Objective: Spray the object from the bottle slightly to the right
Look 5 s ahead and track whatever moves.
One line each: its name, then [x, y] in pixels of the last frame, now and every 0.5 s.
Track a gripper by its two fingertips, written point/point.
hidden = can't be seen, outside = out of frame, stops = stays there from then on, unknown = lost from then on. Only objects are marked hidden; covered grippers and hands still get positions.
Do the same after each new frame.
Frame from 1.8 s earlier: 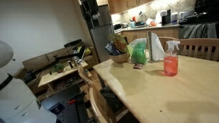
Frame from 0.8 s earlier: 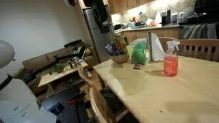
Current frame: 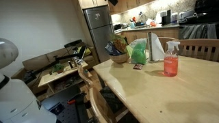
gripper: outside/[117, 3] outside/[123, 3] outside/[124, 10] [144, 11]/[131, 19] [161, 21]/[145, 27] [166, 24]/[148, 29] [176, 28]/[156, 33] [182, 30]/[163, 34] [180, 25]/[162, 30] [172, 37]/[156, 40] [176, 34]/[159, 39]

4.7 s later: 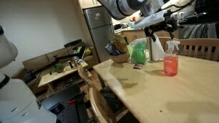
gripper: [173, 38]/[156, 41] [182, 26]/[165, 33] [181, 23]/[166, 29] [161, 40]/[149, 42] [160, 50]/[148, 49] [168, 53]/[155, 53] [172, 53]/[158, 53] [177, 55]/[162, 55] [179, 56]/[165, 56] [180, 55]/[166, 55] [180, 51]/[166, 52]

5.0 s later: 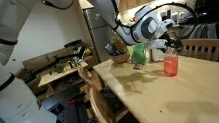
spray bottle with pink liquid: [171, 61] [171, 61] [171, 61] [171, 61] [171, 60] [172, 60] [173, 60] [176, 60] [180, 61] [183, 61] [186, 61]
gripper: [180, 51]/[166, 52] [179, 50]/[165, 51] [181, 49]/[167, 51] [180, 49]/[166, 51] [181, 49]/[167, 51] [182, 47]/[168, 50] [182, 47]/[169, 50] [181, 46]/[171, 48] [179, 47]/[173, 48] [182, 46]/[171, 49] [182, 49]/[168, 52]

